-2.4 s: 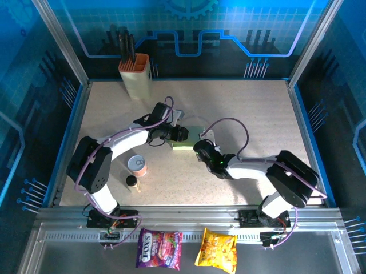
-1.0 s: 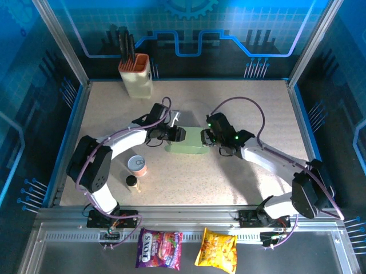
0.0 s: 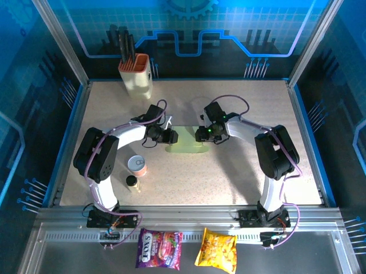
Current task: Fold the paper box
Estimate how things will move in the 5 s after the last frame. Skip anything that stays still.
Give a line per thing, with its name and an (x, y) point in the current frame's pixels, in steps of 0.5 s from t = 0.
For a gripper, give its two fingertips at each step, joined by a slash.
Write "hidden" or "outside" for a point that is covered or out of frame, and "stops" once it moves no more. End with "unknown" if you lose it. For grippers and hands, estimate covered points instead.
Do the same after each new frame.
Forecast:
light green paper box: (188, 140) (188, 153) (190, 162) (192, 166) (192, 166) (192, 166) (192, 166) (192, 165) (191, 162) (189, 159) (188, 156)
robot's left gripper: (171, 140)/(177, 140) (170, 148)/(175, 148) (166, 166)/(174, 166) (171, 145)/(180, 147) (177, 146)/(183, 149) (181, 151)/(184, 153) (182, 151)/(184, 152) (183, 151)/(184, 151) (182, 149)/(183, 149) stops
robot's right gripper: (198, 140)/(203, 140) (198, 145)/(202, 144) (202, 161)/(208, 160) (206, 154)/(215, 150) (211, 150)/(219, 147) (211, 149)/(219, 145) (208, 148)/(215, 143) (202, 173)/(205, 153) (200, 181)/(197, 160) (197, 174)/(193, 156) (191, 160)/(188, 147)

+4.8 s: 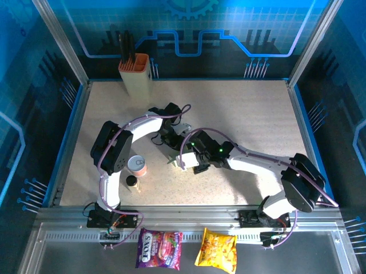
robot's left gripper: (180, 149)/(181, 150) (179, 149)/(180, 150) (164, 129)/(166, 129) (160, 129)/(163, 130) (161, 127)/(168, 129) (179, 131)/(186, 144) (186, 143)/(190, 156) (186, 148)/(189, 158) stops
robot's right gripper: (193, 166)/(189, 150) (189, 156)/(186, 146) (187, 153)/(185, 144) (189, 160)/(187, 148) (190, 153)/(190, 138) (202, 132)/(213, 118) (210, 131)/(227, 119) (211, 133)/(226, 123) (209, 142)/(219, 134) (206, 147)/(213, 142) (204, 147)/(207, 145)

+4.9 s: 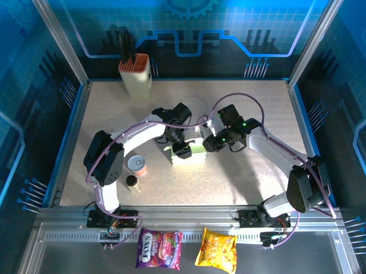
robot's left gripper: (187, 149)/(189, 156) (187, 149)/(189, 156) (186, 148)/(189, 156) (186, 148)/(189, 156) (186, 148)/(189, 156) (185, 144)/(189, 155) (179, 141)/(186, 152) (166, 142)/(179, 147) (161, 151)/(176, 150) (161, 156)/(175, 153) (166, 156)/(178, 153)

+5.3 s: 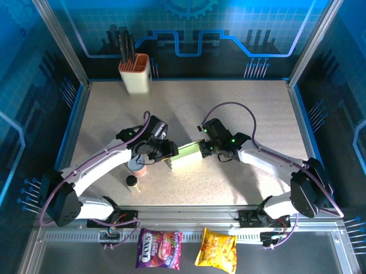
robot's left gripper: (169, 157)/(176, 154) (171, 156)/(174, 156) (170, 156)/(175, 155) (172, 156)/(173, 155) (170, 154)/(172, 153) (170, 153)/(171, 153) (170, 151)/(171, 150) (170, 155)/(171, 154) (166, 152)/(174, 149) (174, 142)/(185, 153) (180, 143)/(187, 157)

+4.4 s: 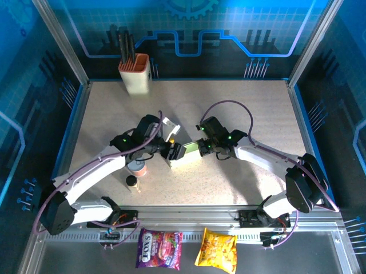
robot's left gripper: (174, 142)/(185, 150) (179, 142)/(187, 157) (182, 147)/(185, 156) (182, 148)/(185, 155) (183, 147)/(185, 155) (182, 147)/(186, 156) (181, 146)/(186, 157) (174, 136)/(184, 144) (176, 149)/(182, 149) (177, 153)/(182, 153) (177, 154)/(182, 153)
robot's right gripper: (202, 145)/(202, 145) (202, 145)/(202, 145) (203, 146)/(203, 146) (203, 147)/(206, 146) (196, 135)/(199, 133) (195, 142)/(196, 141) (195, 144)/(197, 144) (195, 144)/(197, 144) (195, 144)/(197, 143) (195, 145)/(199, 144) (198, 146)/(200, 145)

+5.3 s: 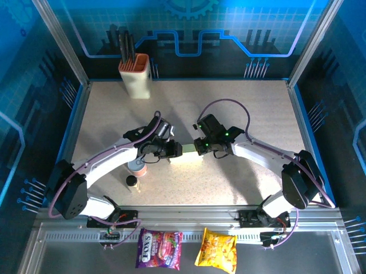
light green paper box: (186, 154) (186, 154) (186, 154) (186, 154) (186, 154) (185, 154) (185, 154) (185, 154) (185, 153) (186, 150) (187, 139)
robot's left gripper: (176, 154)/(181, 153) (171, 150)/(176, 149) (172, 152)/(175, 151) (172, 152)/(175, 151) (171, 152)/(175, 151) (171, 148)/(174, 148) (171, 156)/(173, 155) (169, 151)/(173, 150) (162, 145)/(174, 141) (168, 146)/(180, 141) (170, 136)/(182, 131)
robot's right gripper: (198, 146)/(199, 146) (198, 147)/(199, 146) (199, 147)/(201, 146) (202, 148)/(203, 147) (203, 149)/(205, 148) (203, 148)/(204, 148) (202, 148)/(204, 147) (201, 148)/(205, 147) (198, 143)/(209, 142) (192, 145)/(203, 145) (192, 136)/(204, 136)

